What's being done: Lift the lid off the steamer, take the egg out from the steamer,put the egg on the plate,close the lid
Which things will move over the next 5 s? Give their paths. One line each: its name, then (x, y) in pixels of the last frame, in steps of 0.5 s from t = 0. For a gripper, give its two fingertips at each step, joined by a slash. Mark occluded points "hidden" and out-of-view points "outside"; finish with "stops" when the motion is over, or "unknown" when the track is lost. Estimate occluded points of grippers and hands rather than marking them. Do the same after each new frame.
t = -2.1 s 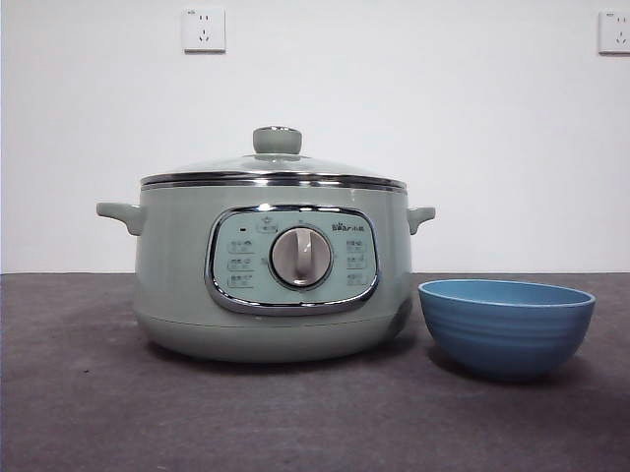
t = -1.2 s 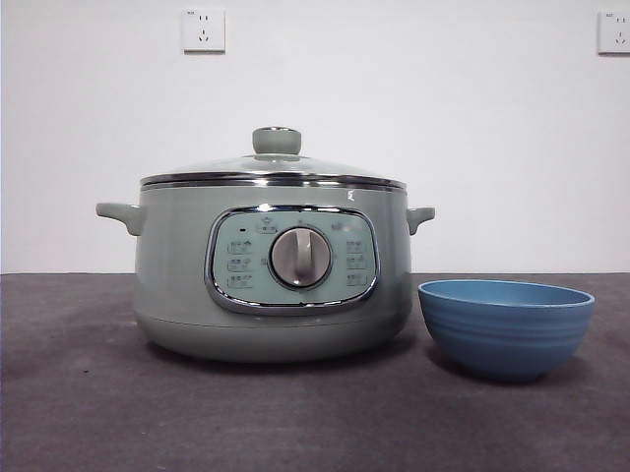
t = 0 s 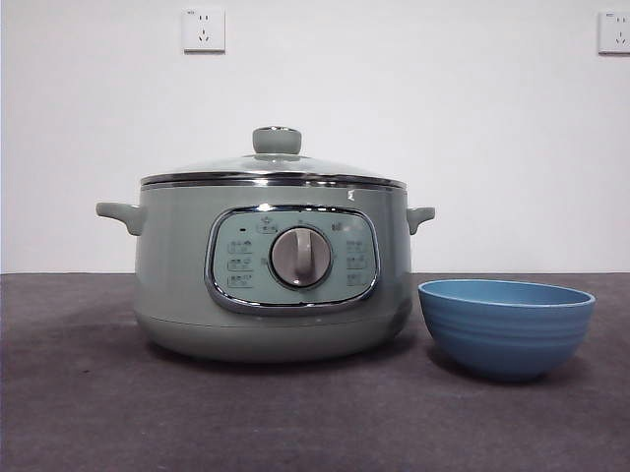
glass lid with green knob: (274, 162) (274, 162) (274, 162) (274, 162) (274, 162) (274, 162) (274, 162) (275, 123) (275, 81) hidden hidden
left gripper: outside outside outside (221, 80)/(284, 43) (250, 137)/(312, 119) (255, 153)/(307, 144) (258, 153)/(302, 147) (257, 104)/(302, 98) (255, 52)/(301, 45) outside outside
right gripper: outside (593, 19)/(628, 25) (593, 21)/(628, 27) (593, 21)/(628, 27) (593, 21)/(628, 27) (594, 21)/(628, 27) (594, 21)/(628, 27) (589, 17)/(628, 23) (550, 31)/(618, 22) (421, 95)/(507, 84) (242, 185)/(322, 198)

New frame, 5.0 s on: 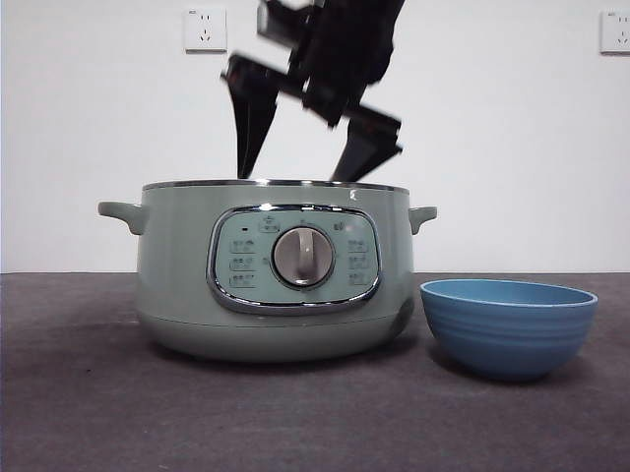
glass lid with green knob: hidden hidden hidden hidden hidden hidden hidden hidden hidden (189, 20) (254, 130)
brown egg: hidden hidden hidden hidden hidden hidden (504, 207) (493, 310) hidden hidden hidden
right gripper: (242, 182)/(323, 195) (235, 261)/(310, 272) (241, 268)/(294, 277) (246, 266)/(284, 272) (251, 245)/(287, 251) outside (467, 219)/(529, 216) (461, 330)/(517, 328) (459, 311)/(515, 311) (447, 123)/(517, 137) outside

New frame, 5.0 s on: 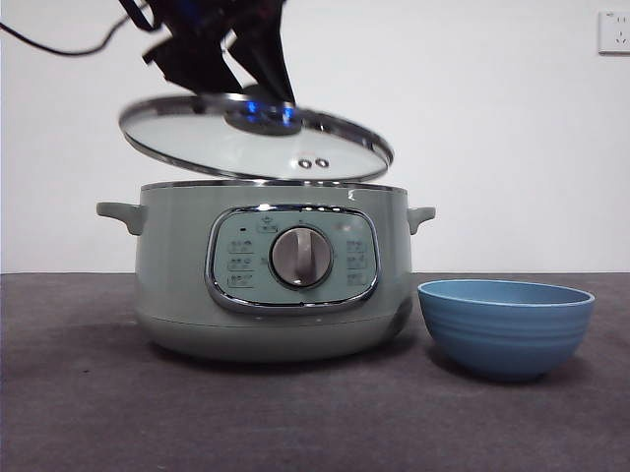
glass lid with green knob: (257, 135) (276, 157) (276, 161) stops
left gripper: (247, 104)/(293, 104) (261, 146)/(306, 142) (260, 152)/(304, 148) (255, 152)/(301, 147) (236, 127)/(300, 112) (217, 29)/(282, 0) outside outside outside outside outside

